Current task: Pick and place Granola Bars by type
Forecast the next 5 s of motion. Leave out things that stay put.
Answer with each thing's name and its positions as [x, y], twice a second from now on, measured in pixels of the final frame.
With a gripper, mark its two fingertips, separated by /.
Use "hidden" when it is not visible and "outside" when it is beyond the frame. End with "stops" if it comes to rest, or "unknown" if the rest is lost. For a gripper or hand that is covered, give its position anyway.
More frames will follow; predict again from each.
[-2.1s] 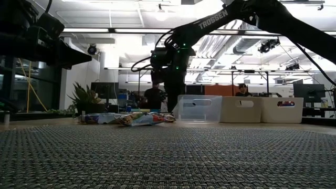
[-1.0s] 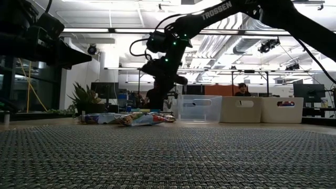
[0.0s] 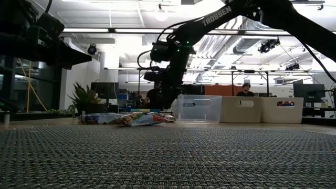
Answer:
robot's right gripper: [165, 108]/[165, 108] [164, 113]/[164, 113] [167, 113]/[167, 113] [169, 115]/[169, 115] [169, 116]/[169, 116] [160, 115]/[160, 115] [158, 113]/[158, 113] [145, 87]/[145, 87] [150, 79]/[150, 79] [157, 95]/[157, 95] [152, 103]/[152, 103]

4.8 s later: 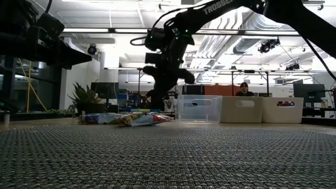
robot's right gripper: [157, 100]/[157, 100] [154, 112]/[154, 112] [160, 114]/[153, 110] [166, 119]/[158, 115] [166, 119]/[160, 116] [171, 119]/[166, 117] [172, 119]/[168, 117] stops

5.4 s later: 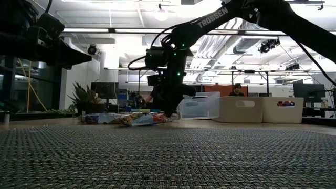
brown and white granola bar: [165, 117] [165, 116] [162, 114] [159, 113] [158, 108] [156, 93] [159, 72] [164, 50] [178, 34] [207, 27] [231, 41]
robot's right gripper: [172, 118]/[171, 117] [169, 115]/[169, 115] [163, 112]/[163, 112] [158, 112]/[158, 112] [157, 109]/[157, 109] [156, 92]/[156, 92] [160, 70]/[160, 70] [166, 53]/[166, 53] [171, 22]/[171, 22] [202, 12]/[202, 12] [234, 33]/[234, 33]

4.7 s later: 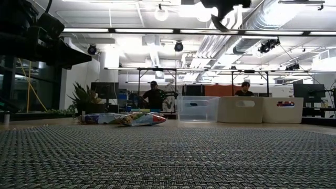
brown and white granola bar: [219, 24] [239, 52] [250, 68] hidden hidden hidden hidden hidden hidden hidden hidden
robot's right gripper: [217, 22]/[217, 22] [241, 42]/[241, 42] [254, 84]/[254, 84] [262, 105]/[262, 105] [264, 107]/[264, 107] [264, 107]/[264, 107] [257, 107]/[265, 106] [252, 107]/[265, 105] [252, 106]/[264, 105] [251, 92]/[263, 91] [215, 44]/[222, 49]

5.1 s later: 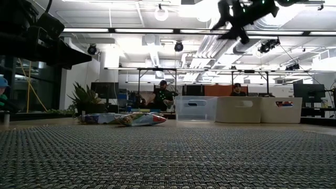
light blue and red granola bar: [141, 119] [141, 119] [141, 119] [141, 119] [141, 119] [141, 119] [141, 119] [141, 119] [137, 114] [131, 106] [117, 88]
robot's right gripper: [209, 32]/[215, 39] outside [173, 5]/[176, 11] [160, 43]/[157, 45] [152, 81]/[145, 80] [148, 104]/[143, 101] [152, 120]/[143, 116] [156, 127]/[147, 123] [156, 129]/[151, 128] [151, 125]/[148, 124] [129, 94]/[127, 94]

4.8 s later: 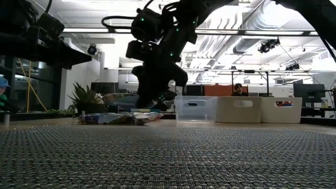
light blue and red granola bar: [127, 101] [110, 56] [107, 7] hidden hidden hidden hidden hidden [233, 99] [235, 102] [238, 106]
robot's right gripper: [138, 106]/[136, 105] [117, 72]/[116, 71] [114, 1]/[114, 2] outside outside outside [221, 5]/[223, 5] [222, 64]/[225, 64] [229, 102]/[232, 102] [231, 106]/[234, 107] [229, 106]/[234, 107]

